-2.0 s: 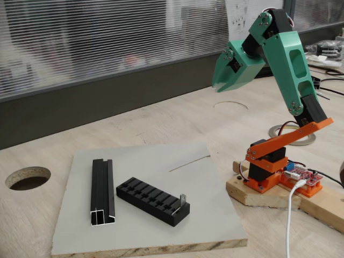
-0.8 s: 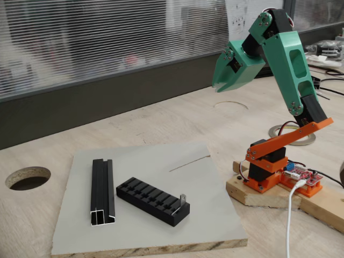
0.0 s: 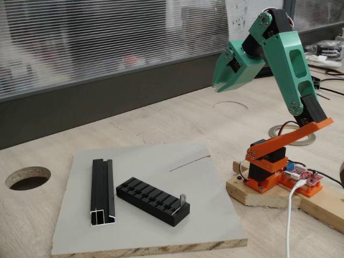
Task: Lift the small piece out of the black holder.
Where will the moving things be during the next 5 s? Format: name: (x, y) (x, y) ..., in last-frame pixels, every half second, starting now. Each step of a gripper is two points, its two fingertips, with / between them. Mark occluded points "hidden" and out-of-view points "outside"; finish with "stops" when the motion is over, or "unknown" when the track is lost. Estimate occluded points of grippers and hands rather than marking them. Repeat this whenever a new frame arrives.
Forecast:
gripper: (230, 101)/(228, 99) (221, 107)/(220, 105) (211, 135)/(209, 134) (214, 143)/(212, 142) (223, 154)/(220, 153) (201, 168)/(194, 164) (206, 183)/(196, 177) (194, 195)/(185, 189) (201, 203)/(192, 197) (201, 203)/(191, 197) (197, 209)/(188, 203)

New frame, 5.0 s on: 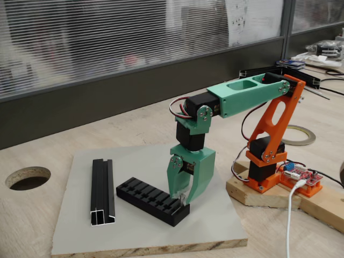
gripper: (197, 209)/(188, 203) (195, 207)/(186, 201) (198, 208)/(190, 201) (199, 208)/(191, 202) (199, 208)/(189, 202) (198, 207)/(189, 201) (196, 204)/(187, 199) stops

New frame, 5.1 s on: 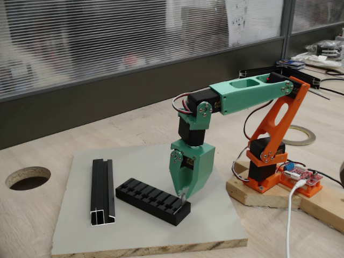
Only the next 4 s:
small metal bracket: (182, 203) (183, 204) (174, 183) (163, 152) (155, 123) (153, 107) (153, 100) (152, 95) (152, 95)
gripper: (196, 203)/(194, 201) (195, 202)/(194, 201) (185, 183)/(184, 182) (177, 157)/(176, 156) (166, 122)/(165, 121) (163, 107)/(163, 106) (163, 103)/(163, 102) stops

